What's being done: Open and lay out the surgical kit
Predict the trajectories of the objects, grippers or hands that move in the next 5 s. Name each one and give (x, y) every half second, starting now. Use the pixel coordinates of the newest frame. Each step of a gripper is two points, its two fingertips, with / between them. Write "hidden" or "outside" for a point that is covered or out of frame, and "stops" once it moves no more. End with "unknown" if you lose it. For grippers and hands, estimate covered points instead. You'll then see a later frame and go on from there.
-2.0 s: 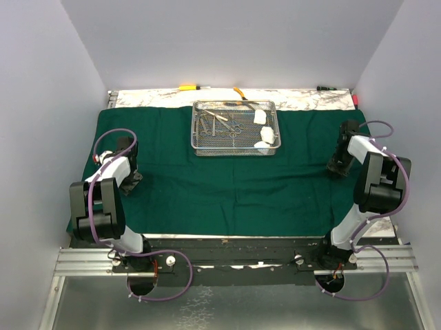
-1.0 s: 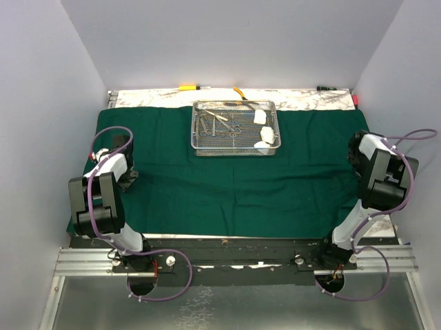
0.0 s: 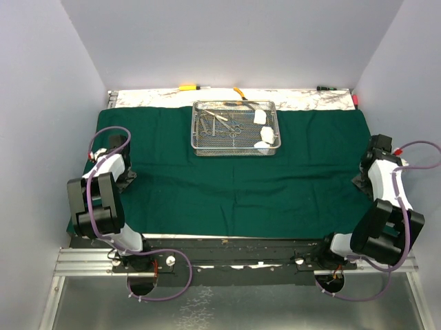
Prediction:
robot's left gripper: (121, 191)/(127, 185) (122, 197)/(127, 190) (119, 204)/(124, 197) (116, 195)/(119, 192) (120, 207)/(120, 207) (119, 209)/(119, 209) (114, 189)/(115, 188) (125, 138)/(129, 134) (135, 134)/(139, 131) (130, 134)/(134, 131) (122, 106)/(134, 100)
robot's right gripper: (362, 192)/(370, 200) (334, 197)/(341, 204) (341, 201)/(348, 209) (335, 193)/(342, 201) (324, 197)/(331, 206) (328, 200)/(335, 209) (343, 159)/(351, 168) (338, 134)/(352, 142) (337, 134)/(352, 138) (342, 131)/(356, 134) (326, 117)/(339, 123)

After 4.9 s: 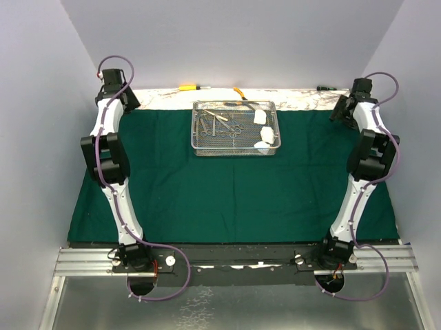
robot's left gripper: (125, 112)/(135, 107) (118, 96)/(131, 92) (121, 108)/(128, 105) (113, 108)/(118, 103) (116, 114)/(117, 111) (120, 108)/(122, 105) (112, 109)/(117, 103) (107, 117)/(112, 111) (110, 178)/(112, 175) (108, 201)/(110, 198) (101, 209)/(103, 205)
robot's right gripper: (332, 121)/(344, 127) (316, 116)/(328, 122) (315, 118)/(321, 122) (312, 121)/(318, 124) (313, 123)/(318, 127) (313, 124)/(318, 128) (313, 124)/(318, 128) (326, 134)/(334, 139) (337, 178)/(344, 185) (332, 191)/(339, 197) (338, 201)/(343, 207)

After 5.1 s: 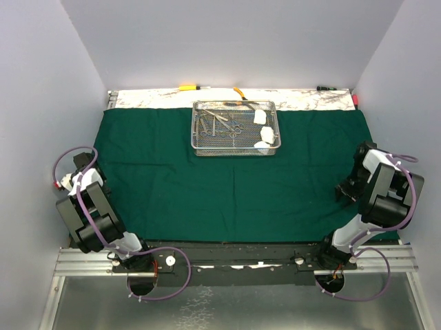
wire mesh instrument tray: (235, 128) (235, 128) (235, 128) (235, 128) (235, 128) (235, 128) (235, 128) (237, 126) (245, 129) (270, 132) (275, 134)
white gauze pad: (267, 135) (267, 135) (267, 135) (267, 135) (267, 135) (267, 135) (267, 135) (270, 135) (278, 137) (302, 140) (307, 140)
white gauze pad: (262, 147) (262, 147) (262, 147) (262, 147) (262, 147) (262, 147) (262, 147) (263, 147) (272, 149) (297, 153) (303, 153)
white gauze pad: (260, 117) (260, 117) (260, 117) (260, 117) (260, 117) (260, 117) (260, 117) (264, 116) (272, 118) (294, 122) (297, 122)
robot's left gripper: (100, 210)/(102, 207) (94, 219)/(96, 215) (92, 223)/(93, 219) (92, 223)/(93, 219) (91, 200)/(92, 195) (125, 161)/(134, 152) (140, 155)/(149, 148) (140, 157)/(148, 151) (136, 164)/(144, 158) (133, 164)/(141, 159) (128, 164)/(136, 158)
robot's right gripper: (339, 202)/(345, 207) (342, 191)/(348, 198) (346, 188)/(352, 194) (346, 194)/(351, 199) (342, 165)/(352, 176) (281, 135)/(297, 143) (277, 144)/(283, 147) (278, 147)/(278, 147) (286, 148)/(286, 148) (316, 151)/(316, 151) (320, 150)/(320, 150)

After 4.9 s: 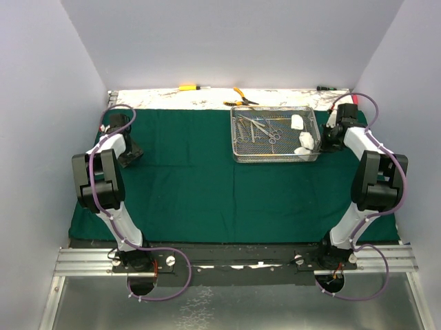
white gauze pad: (307, 140) (308, 141) (309, 141) (310, 142) (310, 142) (310, 142) (311, 141) (315, 137) (319, 132) (323, 166) (322, 200)
robot's left gripper: (129, 165)/(137, 159) (125, 165)/(133, 159) (123, 166)/(131, 160) (123, 166)/(131, 159) (121, 156)/(128, 149) (122, 155)/(129, 148) (122, 155)/(129, 148) (124, 154)/(131, 147) (126, 147)/(133, 140) (131, 155)/(139, 148) (135, 163)/(142, 156)
robot's right gripper: (319, 150)/(319, 150) (321, 151)/(321, 151) (324, 152)/(324, 152) (321, 140)/(335, 142) (308, 128)/(318, 130) (300, 142)/(309, 142) (302, 140)/(308, 140) (305, 136)/(305, 136) (318, 118)/(318, 118) (334, 187)/(334, 187) (326, 206)/(326, 206)

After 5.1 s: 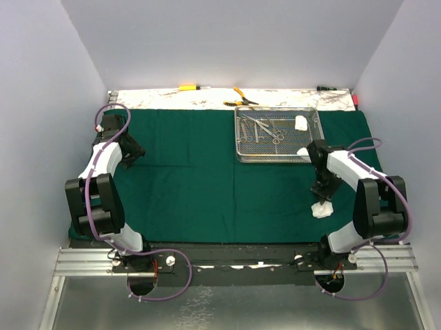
white gauze pad: (305, 154) (305, 154) (305, 154) (304, 153) (306, 149) (312, 148) (309, 179) (307, 207) stops
robot's left gripper: (134, 162)/(142, 155) (132, 154)/(140, 147) (133, 153)/(140, 146) (133, 150)/(140, 143) (133, 151)/(140, 144) (132, 151)/(139, 144) (133, 150)/(140, 143) (134, 151)/(140, 144) (134, 153)/(141, 146) (133, 151)/(140, 144) (135, 155)/(142, 149)
robot's right gripper: (323, 203)/(323, 203) (317, 163)/(327, 170) (303, 142)/(311, 145) (300, 150)/(304, 151) (303, 148)/(303, 148) (311, 142)/(311, 142) (306, 194)/(306, 194) (305, 200)/(307, 201) (306, 165)/(314, 170) (301, 125)/(309, 128) (298, 120)/(305, 121)

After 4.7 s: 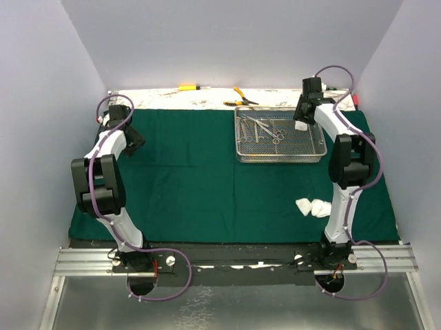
white gauze pad: (301, 123) (300, 123) (300, 124) (298, 130) (294, 161) (292, 195) (293, 206) stops
robot's left gripper: (133, 152)/(141, 145) (135, 155)/(143, 149) (136, 154)/(143, 148) (138, 153)/(145, 147) (142, 158)/(149, 152) (144, 160)/(152, 154) (144, 159)/(151, 154) (142, 154)/(150, 148) (139, 146)/(148, 141) (139, 141)/(147, 136) (139, 138)/(148, 133)
robot's right gripper: (299, 120)/(306, 122) (298, 123)/(304, 124) (299, 124)/(299, 124) (299, 127)/(299, 127) (294, 160)/(294, 160) (291, 197)/(291, 197) (292, 205)/(294, 206) (286, 178)/(295, 180) (274, 123)/(281, 124) (257, 122)/(263, 122) (253, 127)/(257, 127)

